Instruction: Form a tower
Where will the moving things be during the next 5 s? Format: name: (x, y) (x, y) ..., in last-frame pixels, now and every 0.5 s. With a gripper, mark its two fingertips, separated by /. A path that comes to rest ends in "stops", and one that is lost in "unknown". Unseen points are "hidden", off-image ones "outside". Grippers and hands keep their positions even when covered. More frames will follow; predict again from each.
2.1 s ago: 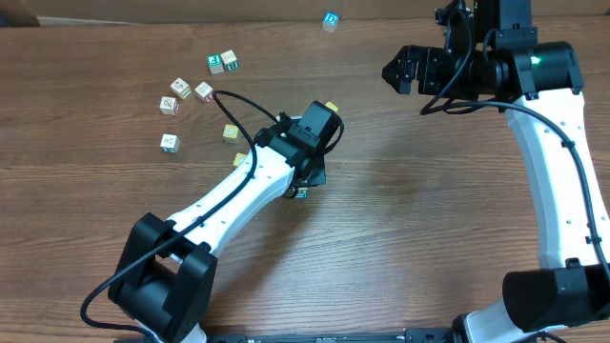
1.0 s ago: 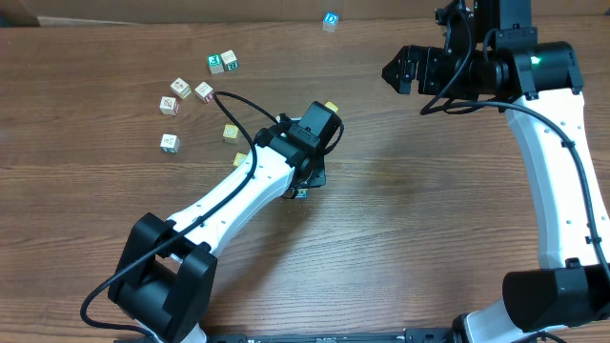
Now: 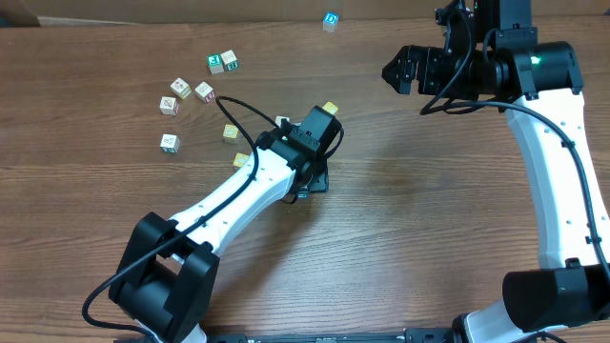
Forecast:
robot's left gripper: (283, 181)/(314, 179) (289, 182)/(312, 180) (291, 184)/(308, 182) (292, 184)/(307, 183) (290, 183)/(308, 183) (289, 185)/(309, 185) (294, 185)/(305, 185) (291, 184)/(307, 185) (292, 182)/(311, 184) (295, 186)/(307, 188) (292, 187)/(301, 188)

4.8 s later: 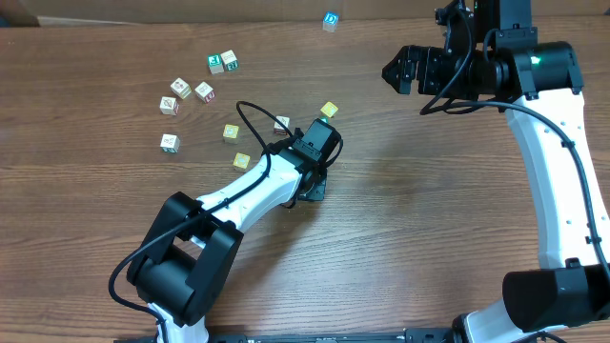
robot's left gripper: (296, 186)/(305, 187) (285, 188)/(296, 188) (278, 188)/(302, 186) (281, 150)/(311, 150) (215, 114)/(234, 109) (151, 122)/(165, 114) (137, 134)/(179, 110) stops
robot's right gripper: (387, 75)/(432, 79) (387, 75)/(432, 79) (387, 75)/(432, 79) (387, 75)/(432, 79) (387, 75)/(432, 79) (387, 75)/(432, 79) (387, 75)/(432, 79) (379, 61)/(419, 67) (339, 81)/(369, 88) (302, 125)/(341, 124) (285, 147)/(320, 144)

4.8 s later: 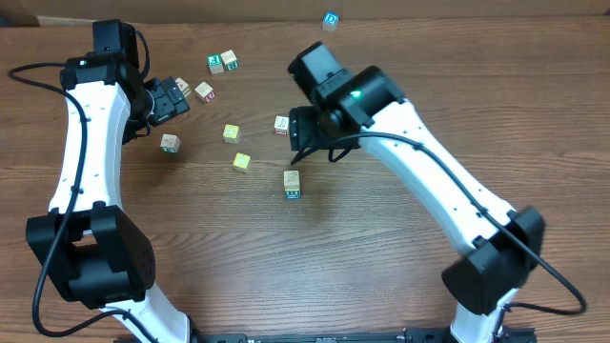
robot's right gripper: (297, 140)/(334, 138) (278, 162)/(309, 158) (277, 178)/(306, 174) (283, 178)/(309, 176) (285, 179)/(304, 178) (287, 180)/(303, 179) (288, 181)/(302, 180) (287, 182)/(301, 181) (288, 182)/(301, 182) (288, 183)/(301, 182) (281, 173)/(314, 173)

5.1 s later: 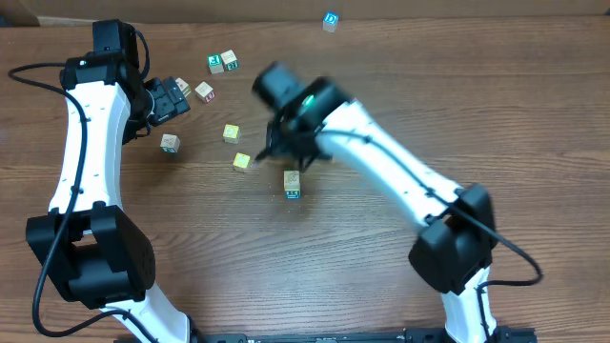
yellow-topped block: hidden (329, 111) (331, 113) (335, 114) (338, 115) (338, 116) (342, 121) (348, 130) stops
robot's right gripper: (281, 146)/(314, 148) (334, 79)/(360, 87) (314, 109)/(339, 114) (326, 110)/(341, 113) (334, 112)/(352, 114) (337, 111)/(349, 112) (341, 115)/(349, 115) (341, 125)/(361, 126) (333, 118)/(367, 120) (345, 127)/(369, 129) (344, 125)/(362, 127)

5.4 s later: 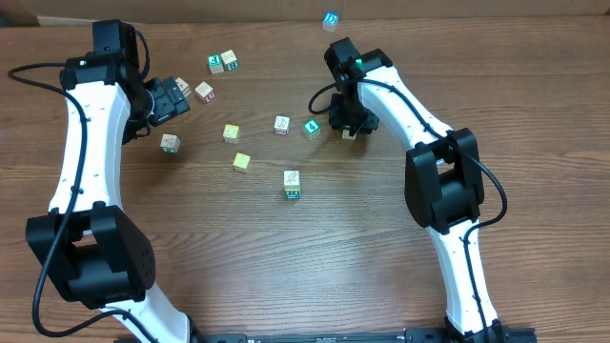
yellow-topped block: (349, 131) (349, 131) (342, 125) (335, 118) (328, 115) (323, 131) (325, 148) (304, 158) hidden hidden hidden
robot's right gripper: (344, 127)/(359, 129) (345, 128)/(358, 130) (349, 130)/(355, 130) (353, 120)/(360, 121) (317, 114)/(325, 114) (322, 128)/(331, 127) (326, 139)/(335, 140) (298, 162)/(306, 162) (286, 165)/(294, 165) (290, 170)/(298, 170) (290, 170)/(298, 170)

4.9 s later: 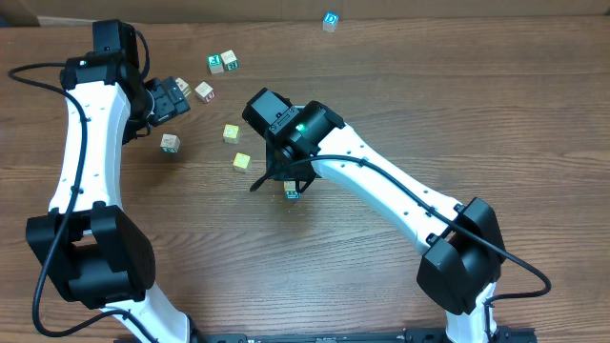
robot's right gripper: (290, 170)/(298, 170) (290, 173)/(298, 173) (288, 172)/(301, 172) (286, 172)/(304, 171) (287, 172)/(303, 172) (288, 172)/(302, 172) (280, 172)/(310, 172) (303, 139)/(341, 145) (359, 110)/(403, 122) (365, 108)/(409, 120) (365, 108)/(409, 120)

